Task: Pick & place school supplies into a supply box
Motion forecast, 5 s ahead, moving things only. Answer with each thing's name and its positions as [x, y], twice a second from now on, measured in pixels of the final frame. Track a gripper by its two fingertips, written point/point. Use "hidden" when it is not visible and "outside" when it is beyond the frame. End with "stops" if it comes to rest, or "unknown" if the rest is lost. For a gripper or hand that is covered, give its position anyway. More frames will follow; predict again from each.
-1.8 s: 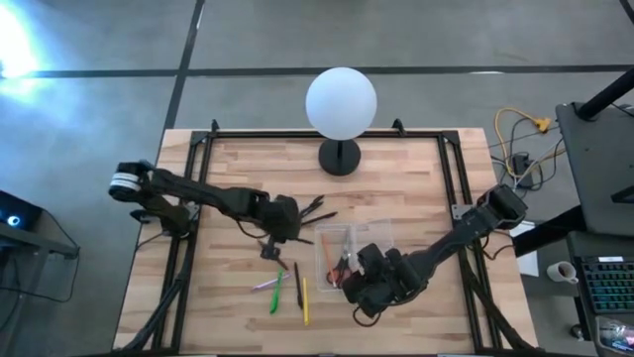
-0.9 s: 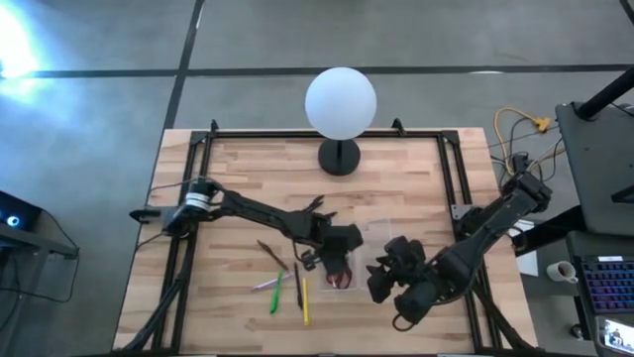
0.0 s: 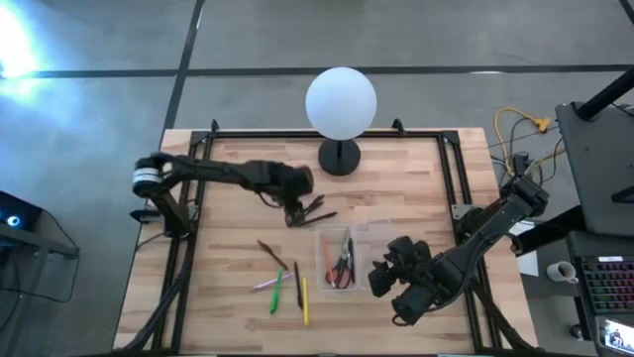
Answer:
robot's left gripper: [298, 200]/[300, 208] [300, 202]/[302, 208] [304, 206]/[307, 212] [307, 206]/[310, 212] [306, 209]/[309, 215] [301, 205]/[301, 206] [303, 206]/[303, 206] [299, 210]/[299, 210] [304, 211]/[304, 212] [305, 211]/[305, 211] [300, 208]/[300, 209]

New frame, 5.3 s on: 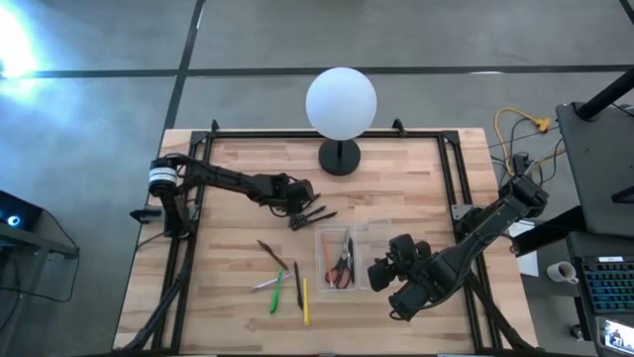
black pen: [305, 209] [305, 209] [305, 209] [306, 210] [311, 213] [322, 216] [328, 225] [333, 239] [336, 250] stops
robot's left gripper: [295, 206]/[295, 207] [302, 201]/[302, 201] [302, 204]/[305, 209] [301, 206]/[303, 210] [301, 206]/[301, 206] [312, 212]/[312, 212] [325, 239]/[325, 239] [339, 250]/[340, 250] [334, 253]/[339, 253] [308, 239]/[315, 243] [296, 212]/[302, 217]
robot's right gripper: [376, 259]/[386, 255] [377, 260]/[386, 255] [377, 260]/[386, 255] [377, 260]/[386, 255] [377, 260]/[386, 255] [385, 238]/[395, 237] [403, 215]/[414, 209] [419, 203]/[428, 195] [420, 203]/[428, 196] [417, 206]/[424, 197] [409, 210]/[416, 201]

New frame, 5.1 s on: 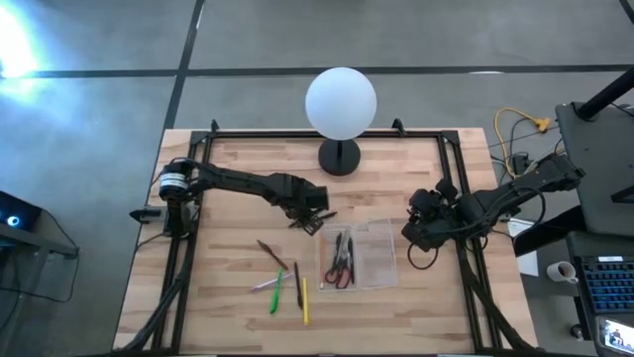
black pen: [307, 216] [307, 216] [308, 216] [313, 215] [337, 223] [333, 251] stops
robot's left gripper: [298, 212]/[303, 217] [301, 217]/[305, 222] [297, 220]/[298, 222] [307, 215]/[307, 216] [334, 229]/[335, 229] [335, 258]/[336, 258] [333, 264]/[339, 264] [330, 258]/[337, 259] [311, 236]/[318, 237] [297, 216]/[304, 218] [284, 217]/[290, 220]

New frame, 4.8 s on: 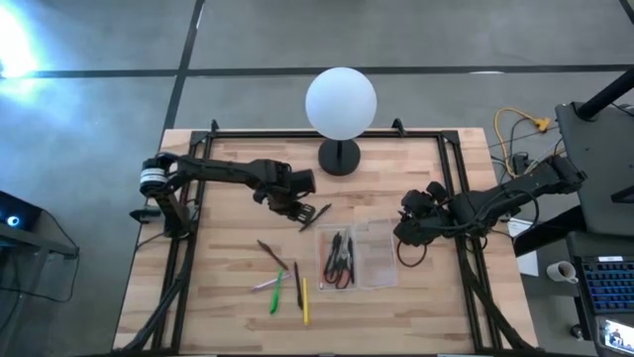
black pen: [315, 218] [315, 218] [315, 218] [315, 218] [315, 218] [314, 218] [305, 213] [330, 202] [336, 223] [342, 243] [347, 260]
robot's left gripper: [288, 215]/[295, 218] [284, 216]/[289, 221] [298, 222]/[303, 227] [303, 223]/[307, 229] [303, 226]/[305, 230] [301, 227]/[301, 227] [296, 220]/[296, 221] [324, 219]/[324, 219] [340, 253]/[340, 253] [337, 262]/[337, 262] [334, 272]/[338, 273]

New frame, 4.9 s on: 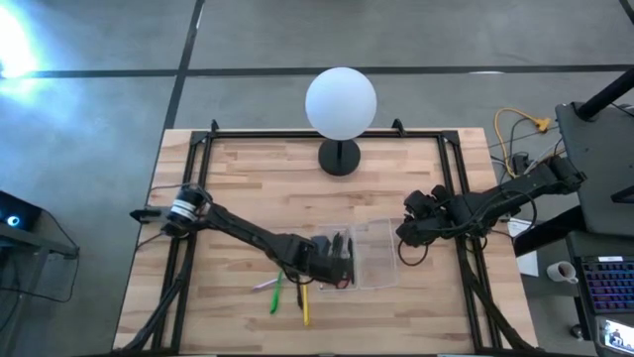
robot's left gripper: [334, 272]/[335, 272] [324, 277]/[337, 281] [295, 275]/[304, 283] [293, 314]/[305, 316] [299, 315]/[311, 316] [299, 314]/[308, 314] [299, 319]/[303, 318] [302, 321]/[304, 321] [304, 321]/[304, 321] [304, 313]/[304, 313] [309, 310]/[309, 310]

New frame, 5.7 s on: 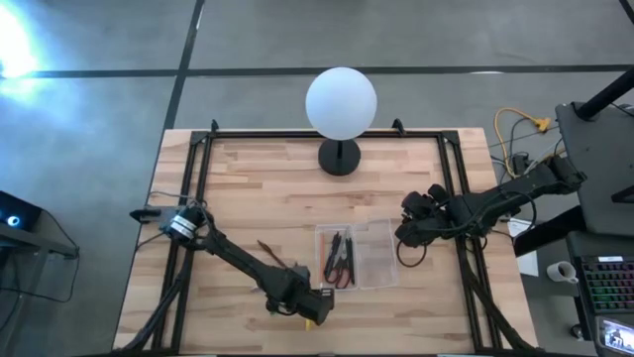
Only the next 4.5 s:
yellow pen: [307, 305] hidden hidden hidden [343, 253] stops
robot's left gripper: [306, 304]/[314, 304] [300, 304]/[301, 304] [305, 303]/[306, 303] [336, 275]/[336, 275] [336, 254]/[338, 254] [353, 248]/[361, 248] [372, 231]/[380, 230] [366, 231]/[374, 229] stops

